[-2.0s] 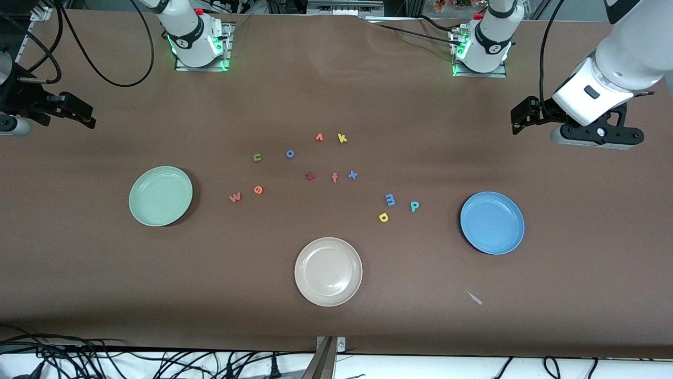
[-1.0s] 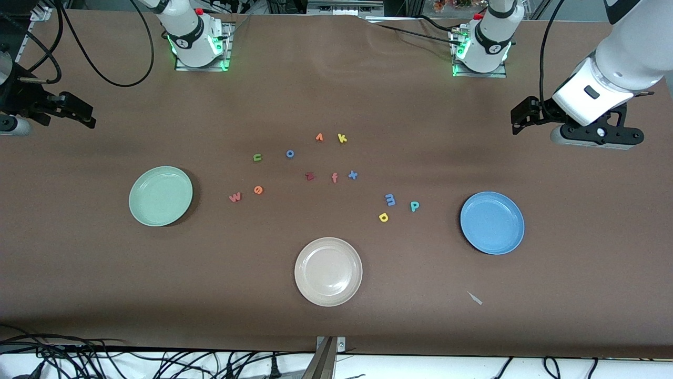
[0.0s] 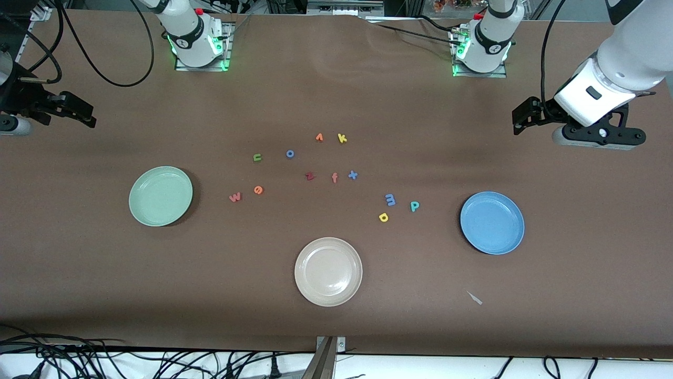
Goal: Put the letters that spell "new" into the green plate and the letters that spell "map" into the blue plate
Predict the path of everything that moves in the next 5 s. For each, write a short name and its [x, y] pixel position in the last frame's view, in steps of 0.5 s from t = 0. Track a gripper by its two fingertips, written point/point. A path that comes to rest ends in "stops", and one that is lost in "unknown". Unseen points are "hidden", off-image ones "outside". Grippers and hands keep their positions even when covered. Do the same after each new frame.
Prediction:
robot's right gripper: [51, 122]/[92, 124] [51, 121]/[92, 124] [52, 121]/[93, 124] [52, 122]/[93, 124] [53, 122]/[94, 124] [53, 121]/[94, 123] [53, 121]/[94, 123] [53, 121]/[94, 123] [53, 121]/[94, 123] [56, 121]/[97, 123] [77, 130]/[115, 130]

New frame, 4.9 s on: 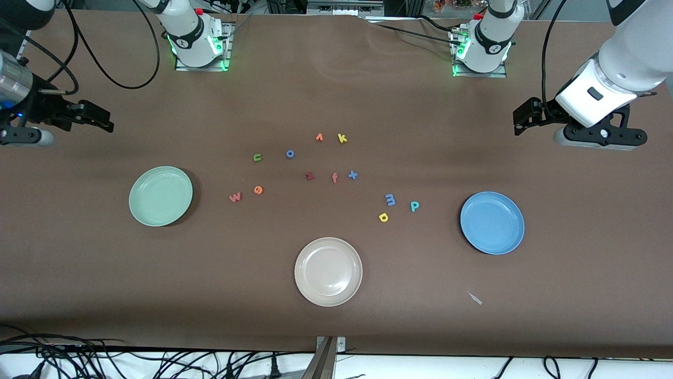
robot's left gripper: [517, 131]/[559, 134] [510, 130]/[551, 134] [480, 138]/[519, 145] [437, 192]/[469, 196] [379, 210]/[408, 206] [371, 219]/[398, 215] [370, 218]/[396, 212] [376, 218]/[388, 215] [380, 220]/[388, 218] [416, 219]/[426, 219] [470, 219]/[479, 219]
robot's right gripper: [73, 128]/[111, 129] [107, 140]/[144, 139] [145, 150]/[180, 148] [188, 158]/[220, 157] [212, 161]/[242, 160] [234, 172]/[261, 171] [241, 164]/[267, 163] [244, 161]/[267, 160] [247, 161]/[265, 160] [251, 160]/[265, 160] [255, 160]/[264, 159]

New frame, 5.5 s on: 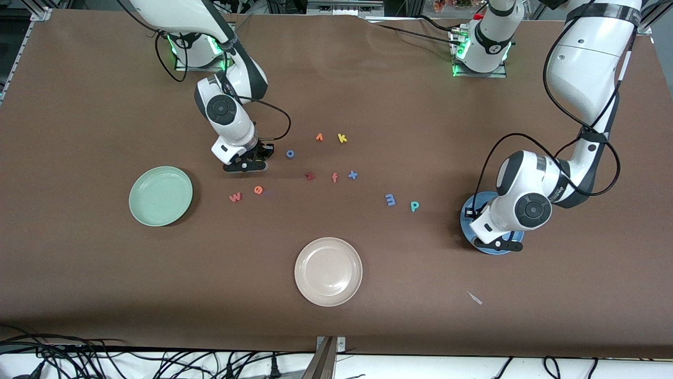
robot's left gripper: [474, 215]/[483, 216] [472, 215]/[488, 217] [437, 210]/[466, 212] [399, 198]/[427, 198] [397, 199]/[425, 199] [396, 200]/[423, 201] [397, 201]/[424, 202] [398, 201]/[424, 202] [403, 204]/[423, 205] [408, 206]/[416, 207] [442, 207]/[450, 209]
robot's right gripper: [255, 160]/[263, 159] [245, 164]/[252, 164] [190, 183]/[198, 184] [152, 194]/[161, 196] [150, 194]/[177, 202] [196, 190]/[221, 202] [230, 190]/[254, 202] [245, 192]/[267, 204] [251, 191]/[269, 200] [257, 194]/[264, 197] [257, 194]/[264, 197]

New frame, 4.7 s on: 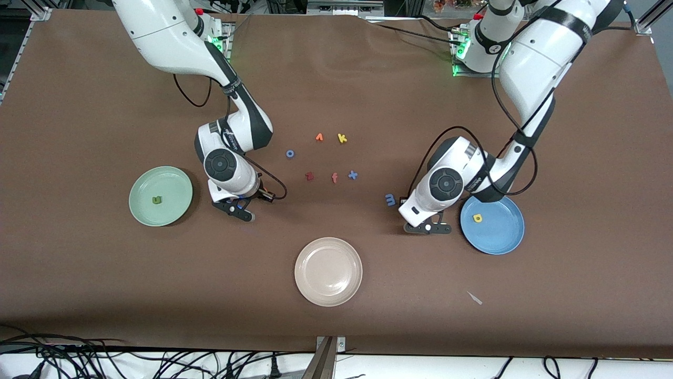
orange letter e: hidden hidden [245, 188] [190, 188] hidden hidden hidden hidden hidden [171, 197] [171, 197]
blue letter m: [390, 199] [390, 199] [390, 199] [390, 199] hidden hidden hidden hidden hidden hidden [493, 237]
robot's left gripper: [413, 206]/[421, 206] [474, 213]/[483, 215] [480, 210]/[496, 214] [433, 202]/[462, 208] [387, 199]/[414, 202] [374, 199]/[397, 200] [385, 202]/[393, 201] [435, 211]/[444, 212] [493, 223]/[502, 225] [481, 226]/[508, 233] [502, 191]/[541, 199]
robot's right gripper: [257, 194]/[264, 197] [257, 194]/[263, 197] [240, 194]/[248, 197] [179, 193]/[187, 194] [154, 193]/[168, 195] [157, 192]/[186, 199] [211, 190]/[230, 212] [221, 191]/[235, 216] [227, 195]/[236, 220] [230, 189]/[238, 214] [232, 192]/[237, 210]

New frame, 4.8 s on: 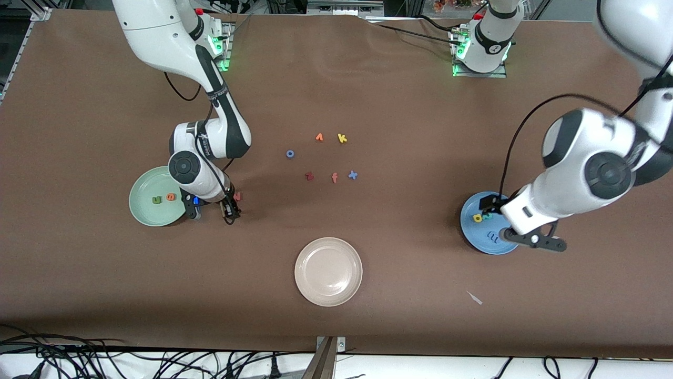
red letter w: [236, 197] [237, 197] hidden hidden hidden hidden hidden [160, 189] stops
robot's left gripper: [485, 209]/[520, 217] [514, 170]/[556, 176] [532, 174]/[572, 178] [551, 160]/[592, 163] [539, 147]/[580, 151] [535, 140]/[576, 145] stops
robot's right gripper: [231, 190]/[237, 212] [237, 195]/[240, 206] [238, 196]/[241, 204] [201, 189]/[206, 196] [157, 186]/[164, 192] [145, 178]/[170, 194] [145, 164]/[175, 179] [150, 158]/[183, 169] [124, 156]/[161, 159] [56, 133]/[97, 134] [47, 112]/[88, 114]

